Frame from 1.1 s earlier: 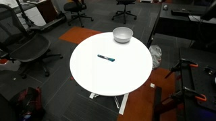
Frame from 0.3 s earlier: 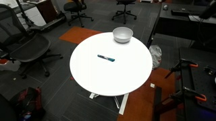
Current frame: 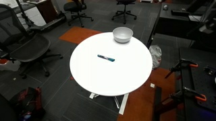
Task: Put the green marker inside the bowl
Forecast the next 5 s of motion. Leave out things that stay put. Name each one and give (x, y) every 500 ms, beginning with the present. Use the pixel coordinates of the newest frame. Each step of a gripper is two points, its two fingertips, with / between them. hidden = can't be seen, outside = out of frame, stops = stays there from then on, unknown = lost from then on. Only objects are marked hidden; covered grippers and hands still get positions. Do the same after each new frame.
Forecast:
green marker: (106, 58) (106, 58) (106, 58) (106, 58) (106, 58) (106, 58) (106, 58) (106, 58) (105, 58) (104, 58) (106, 46)
gripper: (188, 11)/(191, 34) (156, 11)/(154, 28) (132, 21)/(126, 34) (121, 31)/(115, 42) (116, 39)/(111, 49) (114, 43)/(108, 53) (111, 48)/(105, 57) (108, 53)/(102, 61) (106, 56)/(102, 62) (103, 57)/(102, 58) (102, 55)/(100, 56)

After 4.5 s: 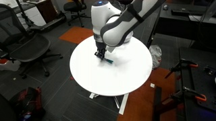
green marker: (104, 58) (106, 46) (107, 34) (116, 24) (123, 22) (125, 25) (125, 27) (124, 30) (123, 32) (123, 35) (123, 36)
gripper: (103, 57)/(102, 58) (102, 55)/(101, 57) (103, 35)/(101, 36) (116, 18)/(113, 18) (124, 20)/(122, 20) (128, 21)/(126, 21) (127, 25)/(125, 25) (124, 26)/(122, 26) (124, 29)/(122, 29) (126, 27)/(118, 28) (128, 20)/(117, 20)

